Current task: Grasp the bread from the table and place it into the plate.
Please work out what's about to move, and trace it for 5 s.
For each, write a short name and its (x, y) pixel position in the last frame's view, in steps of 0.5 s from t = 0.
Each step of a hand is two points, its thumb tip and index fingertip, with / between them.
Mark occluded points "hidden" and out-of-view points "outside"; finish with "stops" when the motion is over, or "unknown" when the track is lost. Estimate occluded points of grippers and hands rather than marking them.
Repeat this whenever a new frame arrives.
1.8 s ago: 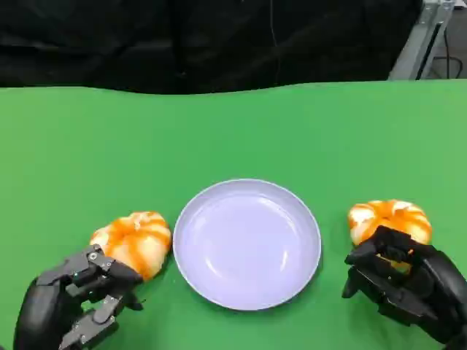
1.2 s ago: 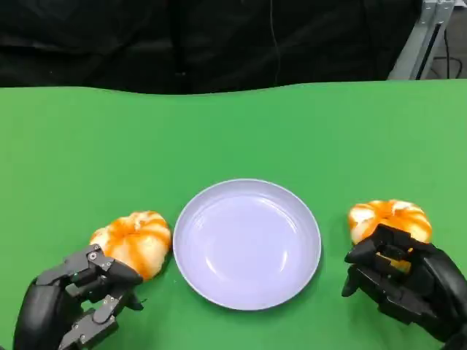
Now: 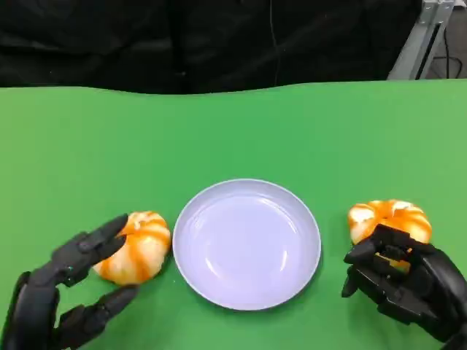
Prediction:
orange glazed bread roll: (131, 248) (131, 248) (131, 248) (131, 248) (131, 248) (130, 247) (130, 247) (130, 246) (127, 247) (117, 243) (112, 226)
left robot hand: (137, 288)/(127, 216) (143, 298)/(138, 227) (148, 299)/(147, 228) (152, 291)/(151, 217) (152, 288)/(152, 216) (146, 288)/(151, 219) (140, 286)/(152, 223) (133, 282)/(153, 226) (135, 278)/(152, 236) (133, 274)/(145, 242) (133, 261)/(143, 232)

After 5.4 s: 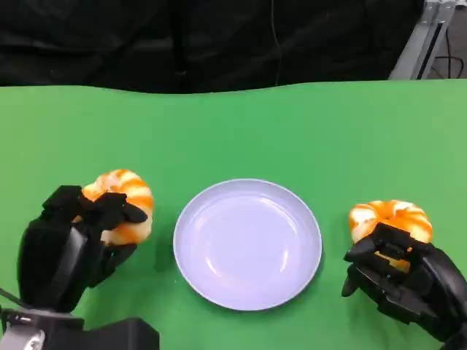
orange glazed bread roll: (114, 209) (153, 204) (198, 205) (237, 217) (249, 221) (254, 222) (254, 229) (248, 242) (248, 253) (247, 263) (247, 265)
left robot hand: (136, 246)/(146, 217) (172, 246)/(185, 219) (213, 249)/(228, 222) (246, 260)/(263, 236) (254, 265)/(274, 237) (255, 264)/(280, 232) (259, 261)/(285, 218) (260, 262)/(280, 199) (248, 266)/(263, 185) (237, 271)/(247, 171) (208, 272)/(209, 167)
right robot hand: (344, 295)/(345, 258) (343, 296)/(345, 260) (343, 297)/(344, 261) (341, 297)/(344, 260) (342, 296)/(342, 258) (343, 295)/(341, 255) (341, 295)/(339, 253) (338, 295)/(338, 251) (339, 296)/(339, 254) (340, 297)/(340, 258) (341, 296)/(342, 259)

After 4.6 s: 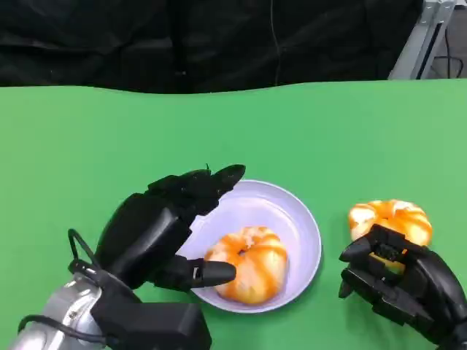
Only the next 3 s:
left robot hand: (235, 272)/(244, 168) (201, 272)/(200, 167) (170, 272)/(162, 167) (155, 273)/(146, 174) (150, 279)/(142, 184) (152, 288)/(146, 196) (154, 297)/(149, 207)

